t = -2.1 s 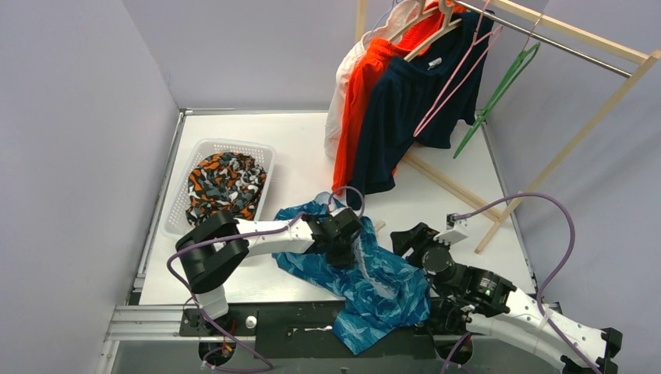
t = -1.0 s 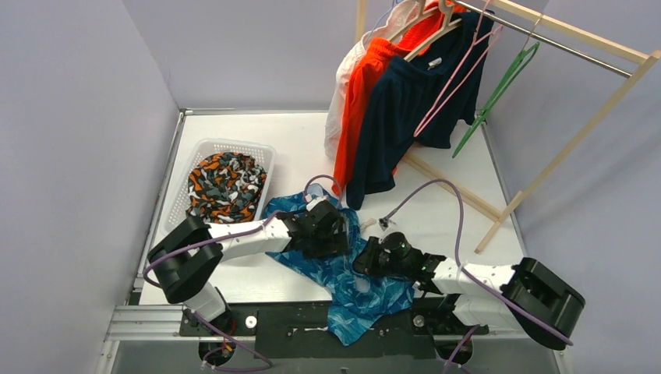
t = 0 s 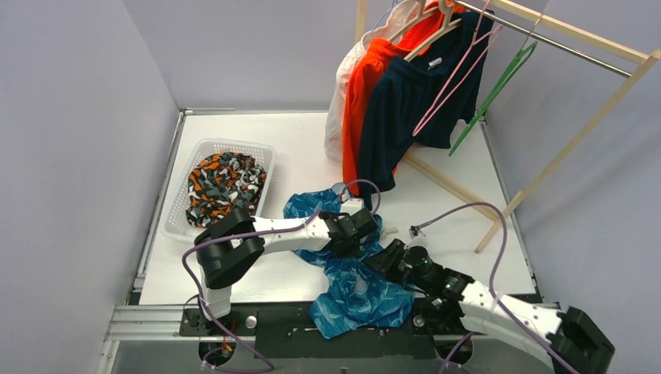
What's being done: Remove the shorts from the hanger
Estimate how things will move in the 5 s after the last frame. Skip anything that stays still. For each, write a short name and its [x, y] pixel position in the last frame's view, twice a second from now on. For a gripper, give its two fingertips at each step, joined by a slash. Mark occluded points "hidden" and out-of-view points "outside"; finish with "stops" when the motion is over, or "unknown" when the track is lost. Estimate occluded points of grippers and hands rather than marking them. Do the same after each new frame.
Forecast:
blue patterned shorts: [348, 266] [348, 265] [349, 263] [334, 251] [310, 229] [287, 207] [265, 198] [245, 194] [224, 189] stops
robot's left gripper: [348, 250]/[348, 250] [336, 245]/[356, 249] [345, 249]/[369, 257] [346, 257]/[352, 260] [329, 239]/[329, 239] [272, 165]/[272, 165] [198, 79]/[198, 79] [182, 106]/[182, 106] [204, 153]/[204, 153] [226, 186]/[226, 186] [193, 171]/[208, 163]
robot's right gripper: [367, 260]/[371, 263] [395, 244]/[404, 250] [405, 244]/[415, 253] [407, 247]/[417, 257] [404, 247]/[415, 257] [399, 247]/[410, 257] [391, 246]/[403, 255] [386, 245]/[398, 253] [385, 247]/[397, 255] [385, 247]/[397, 255] [389, 239]/[405, 250]

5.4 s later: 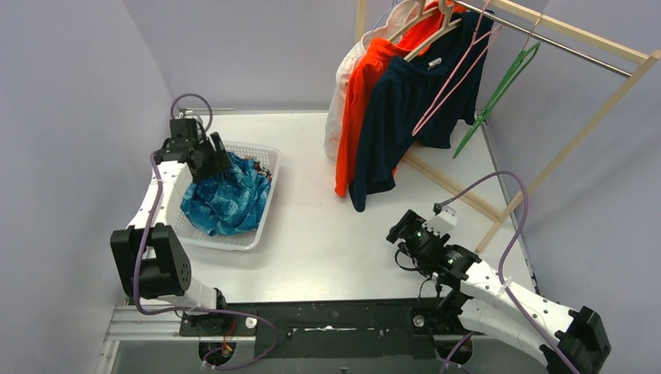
navy shorts: [415, 105] [415, 105] [414, 105] [413, 104] [396, 112] [379, 124] [382, 130] [387, 138] [383, 141] [385, 134] [382, 135]
beige hanger: [436, 40] [436, 40] [436, 40] [436, 40] [421, 49] [399, 54] stops
wooden clothes rack: [494, 118] [494, 118] [494, 118] [494, 118] [481, 118] [463, 117] [458, 117] [456, 118] [456, 118] [456, 116] [453, 113]
robot's left gripper: [212, 173]/[230, 166] [205, 173]/[224, 163] [209, 174]/[229, 165] [215, 179]/[234, 170] [216, 180]/[235, 171] [214, 179]/[234, 170] [217, 179]/[236, 170] [220, 179]/[239, 170] [221, 179]/[240, 170] stops
robot's right gripper: [395, 229]/[415, 242] [427, 180]/[438, 193] [439, 150]/[448, 161] [413, 148]/[423, 157] [379, 149]/[391, 153] [353, 154]/[364, 154] [377, 160]/[399, 164] [393, 169]/[419, 174] [416, 196]/[443, 210] [452, 218]/[474, 242] [473, 225]/[491, 251]

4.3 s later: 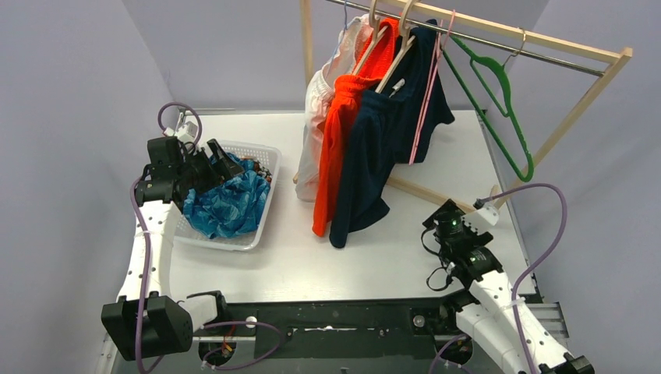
navy shorts: [386, 134] [383, 135] [380, 135] [379, 128] [376, 118] [374, 113] stops
beige hanger: [398, 60] [398, 58] [398, 56] [390, 45] [380, 33] [381, 32] stops
wooden clothes rack: [456, 118] [454, 114] [451, 110] [434, 99] [415, 89] stops
robot's left gripper: [223, 178]/[241, 169] [225, 181]/[243, 172] [227, 181]/[245, 172] [228, 181]/[246, 172] [230, 181]/[248, 173] [233, 190]/[253, 183] [221, 189]/[244, 181] [219, 190]/[241, 180] [220, 185]/[243, 176] [223, 186]/[246, 177] [226, 188]/[248, 179]
robot's right gripper: [437, 218]/[460, 238] [475, 229]/[491, 257] [463, 215]/[483, 237] [461, 187]/[484, 203] [450, 166]/[473, 178] [424, 195]/[447, 208] [360, 210]/[390, 214] [354, 160]/[388, 162] [363, 107]/[393, 112] [374, 78]/[397, 83] [384, 80]/[388, 81]

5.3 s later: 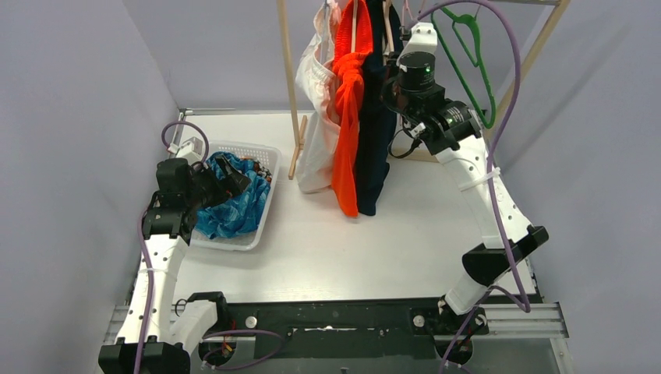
navy shorts: [377, 110] [380, 110] [382, 108] [382, 106] [383, 108] [386, 110] [386, 108] [386, 106] [388, 124] [389, 176] [384, 214]
beige hanger: [388, 33] [389, 33] [388, 30] [389, 27] [391, 28] [392, 30] [390, 27] [390, 27] [392, 56] [392, 138] [383, 198]
robot's left gripper: [226, 188]/[249, 179] [227, 189]/[249, 181] [226, 189]/[249, 180] [227, 189]/[249, 180] [228, 188]/[250, 180] [228, 188]/[250, 180] [228, 188]/[250, 179] [229, 189]/[250, 179] [229, 189]/[250, 180] [234, 190]/[255, 182] [256, 198]/[276, 194]
robot's right gripper: [389, 79]/[392, 80] [390, 72]/[394, 72] [383, 82]/[398, 83] [381, 66]/[402, 67] [391, 68]/[395, 68] [394, 62]/[399, 62] [392, 63]/[397, 63] [398, 49]/[403, 49] [399, 84]/[404, 84] [408, 174]/[412, 174] [401, 231]/[404, 230]

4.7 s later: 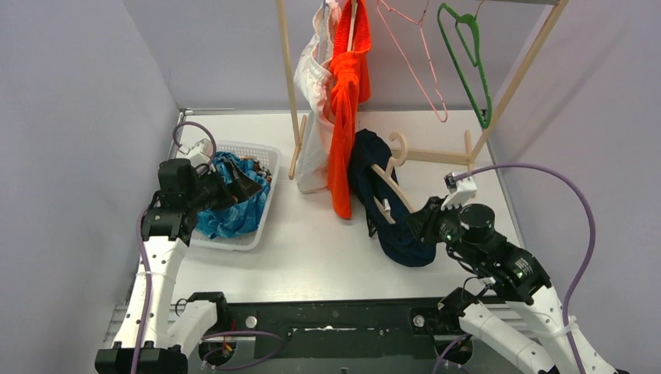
navy shorts: [388, 201] [380, 225] [365, 239] [356, 252] [356, 253] [356, 256] [354, 259] [353, 260] [353, 260] [359, 256] [362, 254]
beige hanger: [390, 184] [378, 210] [357, 218] [334, 222] [334, 225] [335, 233] [337, 243] [338, 249] [339, 249] [347, 248] [352, 246]
robot's left gripper: [240, 193]/[261, 186] [268, 202]/[290, 201] [271, 194]/[292, 195] [284, 202]/[302, 204] [298, 220]/[307, 221] [305, 230]/[305, 230] [304, 239]/[304, 239] [305, 239]/[305, 239] [306, 240]/[306, 240] [307, 226]/[307, 226] [294, 219]/[294, 219]
robot's right gripper: [406, 216]/[409, 215] [398, 241]/[400, 241] [390, 245]/[392, 242] [369, 237]/[371, 236] [369, 241]/[371, 239] [366, 249]/[369, 247] [346, 242]/[358, 239] [339, 252]/[351, 252] [337, 240]/[338, 240] [351, 234]/[351, 234] [357, 244]/[358, 243]

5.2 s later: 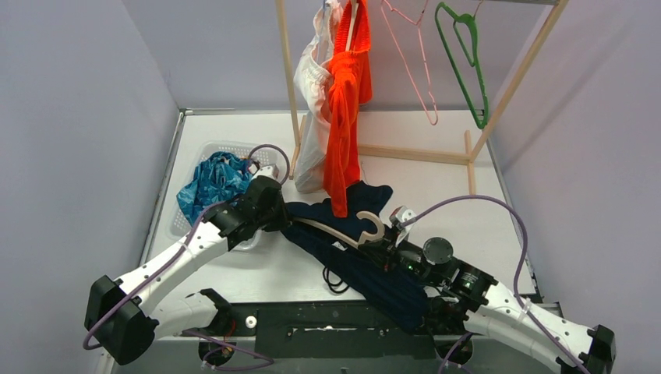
beige hanger: [354, 246] [358, 244] [356, 236] [347, 229] [331, 223] [315, 217] [304, 215] [298, 217] [292, 220] [305, 213] [348, 202]
robot's left gripper: [288, 218]/[288, 218] [285, 217]/[285, 217] [288, 224]/[301, 221] [298, 232]/[312, 226] [313, 228]/[318, 224] [295, 216]/[297, 215] [274, 210]/[275, 208] [270, 212]/[271, 210] [271, 227]/[271, 225] [276, 230]/[276, 227] [291, 238]/[300, 221]
robot's right gripper: [361, 243]/[362, 243] [366, 244]/[367, 244] [362, 236]/[362, 235] [355, 224]/[356, 224] [348, 223]/[348, 223] [335, 225]/[343, 219] [348, 234]/[360, 223] [348, 257]/[354, 248] [352, 261]/[356, 253] [360, 256]/[360, 256] [408, 251]/[409, 251]

